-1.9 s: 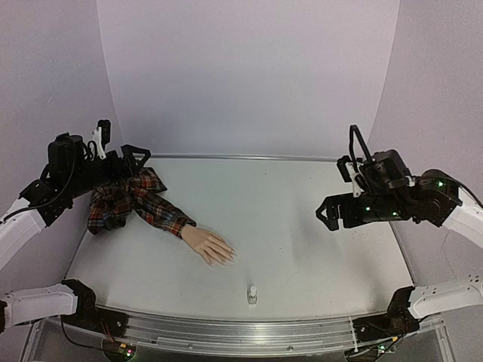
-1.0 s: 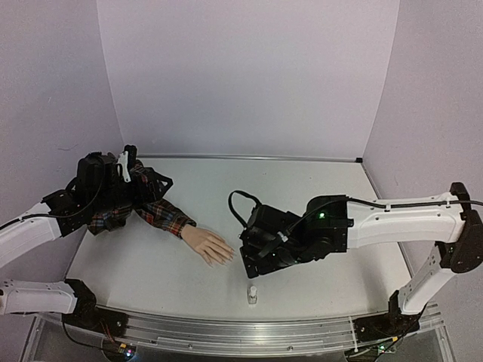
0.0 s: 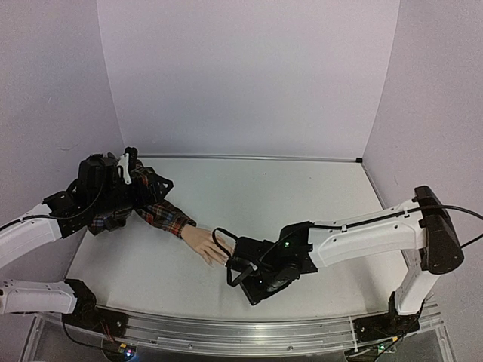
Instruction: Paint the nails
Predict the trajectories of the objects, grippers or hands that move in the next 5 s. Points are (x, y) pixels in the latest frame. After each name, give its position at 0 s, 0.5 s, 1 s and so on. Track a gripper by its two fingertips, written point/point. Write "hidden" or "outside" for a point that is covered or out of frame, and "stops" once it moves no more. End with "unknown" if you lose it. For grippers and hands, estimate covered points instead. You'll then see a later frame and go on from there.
clear nail polish bottle: hidden hidden (252, 298) (252, 298) (258, 281) (265, 240) (251, 222) (243, 219) (241, 221) stops
white cap with brush: hidden hidden hidden hidden hidden (274, 234) (260, 213) (251, 209) (248, 211) stops
left gripper: (172, 182)/(173, 186) (173, 183)/(174, 187) (174, 183)/(174, 187) (173, 184)/(174, 188) (185, 189)/(185, 193) (215, 199)/(214, 205) (234, 205)/(232, 216) (243, 211)/(240, 224) (243, 216)/(241, 228) (244, 219)/(242, 230) (243, 221)/(240, 227)
right gripper: (248, 298)/(254, 290) (248, 295)/(256, 290) (248, 294)/(257, 290) (249, 293)/(256, 290) (258, 277)/(261, 274) (271, 238)/(270, 233) (259, 218)/(257, 210) (251, 214)/(248, 206) (249, 216)/(246, 208) stops

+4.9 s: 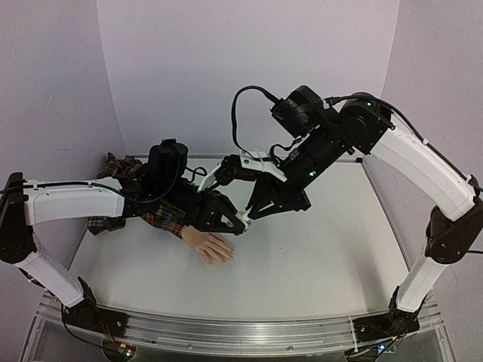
clear nail polish bottle: (241, 222) (227, 203) (216, 187) (220, 184) (221, 183) (223, 177) (227, 167) (227, 152) (228, 139) (232, 137) (232, 140)
white cap with brush: (248, 211) (234, 192) (223, 176) (224, 173) (226, 171) (228, 165) (232, 155) (234, 139) (235, 126) stops
left gripper: (244, 223)/(241, 230) (234, 204)/(233, 210) (225, 187)/(227, 191) (227, 182)/(230, 187) (228, 181)/(230, 187) (230, 176)/(232, 182) (233, 167)/(235, 174) (234, 153)/(235, 161) (235, 139)/(237, 145) stops
right gripper: (250, 217)/(246, 210) (236, 199)/(233, 193) (222, 182)/(221, 177) (220, 167)/(221, 163) (220, 168)/(221, 165) (222, 165)/(223, 161) (228, 155)/(229, 148) (234, 146)/(237, 132) (235, 126)/(238, 116) (232, 117)/(233, 113) (230, 120)/(231, 115)

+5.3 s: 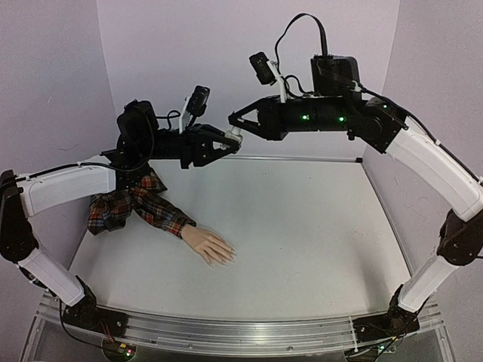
clear nail polish bottle: (232, 141) (224, 152) (223, 140) (226, 131) (226, 130) (216, 144) (215, 142) (219, 137) (221, 138) (220, 141) (219, 146)
white cap with brush: (237, 128) (231, 140) (229, 127) (233, 119) (232, 118) (224, 127) (223, 126) (226, 123) (228, 124) (226, 126) (226, 130)
left gripper: (237, 140)/(239, 148) (229, 151)/(229, 160) (229, 140)/(232, 145) (233, 131)/(235, 137) (232, 130)/(235, 136) (223, 143)/(223, 153) (222, 141)/(224, 149) (227, 137)/(229, 142) (228, 138)/(230, 143) (226, 140)/(227, 147) (225, 146)/(225, 154)
right gripper: (229, 121)/(230, 115) (224, 142)/(223, 127) (230, 124)/(231, 119) (223, 119)/(224, 115) (227, 119)/(228, 115) (221, 132)/(223, 122) (221, 134)/(223, 126) (222, 124)/(224, 120) (221, 122)/(223, 118) (220, 127)/(221, 121) (218, 130)/(218, 122)

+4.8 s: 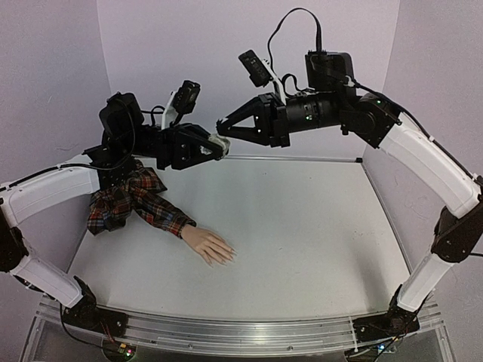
clear nail polish bottle: (217, 146) (223, 146) (223, 139) (221, 138) (217, 146) (218, 138) (220, 134) (219, 136) (212, 147) (220, 141) (219, 135)
white cap with brush: (223, 130) (230, 131) (230, 125) (229, 124) (226, 131) (226, 124) (227, 121) (226, 121) (219, 128) (228, 128) (227, 120)
left gripper: (223, 145)/(222, 155) (229, 147)/(231, 154) (229, 139)/(231, 145) (228, 138)/(230, 144) (224, 146)/(224, 154) (225, 138)/(227, 145) (226, 134)/(228, 140) (226, 136)/(228, 141) (217, 146)/(216, 155) (227, 142)/(228, 149) (226, 135)/(228, 140)
right gripper: (218, 132)/(218, 122) (218, 127)/(218, 121) (222, 124)/(222, 118) (219, 125)/(221, 118) (210, 134)/(214, 122) (217, 124)/(218, 117) (218, 123)/(219, 119) (219, 123)/(220, 118) (215, 133)/(213, 124) (219, 132)/(218, 126) (220, 119)/(220, 113)

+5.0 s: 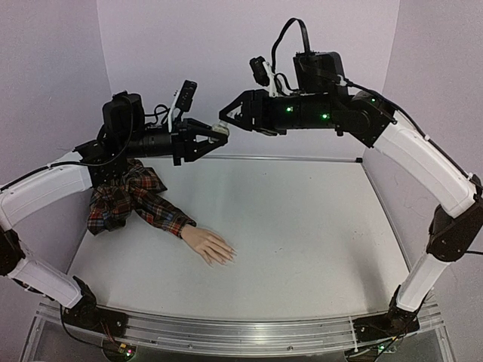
clear nail polish bottle: (219, 134) (218, 139) (218, 145) (217, 149) (217, 150) (218, 152) (218, 152) (217, 154) (216, 161) stops
white cap with brush: (226, 120) (226, 124) (226, 131) (226, 135) (226, 136) (228, 137) (229, 137) (228, 139) (225, 146) stops
left gripper: (226, 134)/(228, 140) (225, 140)/(226, 146) (224, 146)/(225, 152) (224, 150)/(224, 157) (224, 151)/(224, 158) (225, 154)/(226, 160) (225, 154)/(226, 161) (224, 156)/(224, 163) (222, 162)/(220, 170) stops
right gripper: (220, 118)/(220, 112) (219, 124)/(219, 119) (222, 128)/(221, 122) (227, 129)/(226, 123) (221, 139)/(221, 133) (220, 139)/(220, 134) (219, 140)/(219, 135) (219, 143)/(218, 137) (219, 149)/(217, 142) (221, 153)/(219, 143) (223, 150)/(222, 140)

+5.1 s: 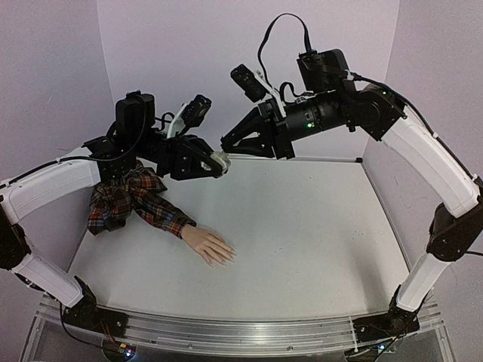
clear nail polish bottle: (217, 164) (217, 163) (217, 164) (219, 161) (208, 158) (171, 145) (141, 129) (141, 132) stops
white cap with brush: (227, 147) (229, 145) (232, 144) (237, 145) (253, 153) (248, 192) (215, 240) (223, 250) (223, 253) stops
left gripper: (223, 164)/(220, 173) (223, 164)/(221, 173) (223, 165)/(221, 175) (225, 162)/(223, 172) (214, 159)/(215, 168) (178, 145)/(181, 152) (148, 128)/(152, 133) (148, 131)/(152, 136) stops
right gripper: (223, 149)/(222, 140) (226, 147)/(224, 137) (229, 146)/(228, 137) (233, 147)/(232, 137) (248, 153)/(248, 145) (241, 195)/(240, 190) (210, 240)/(209, 236) (218, 249)/(217, 245) (218, 252)/(217, 247) stops

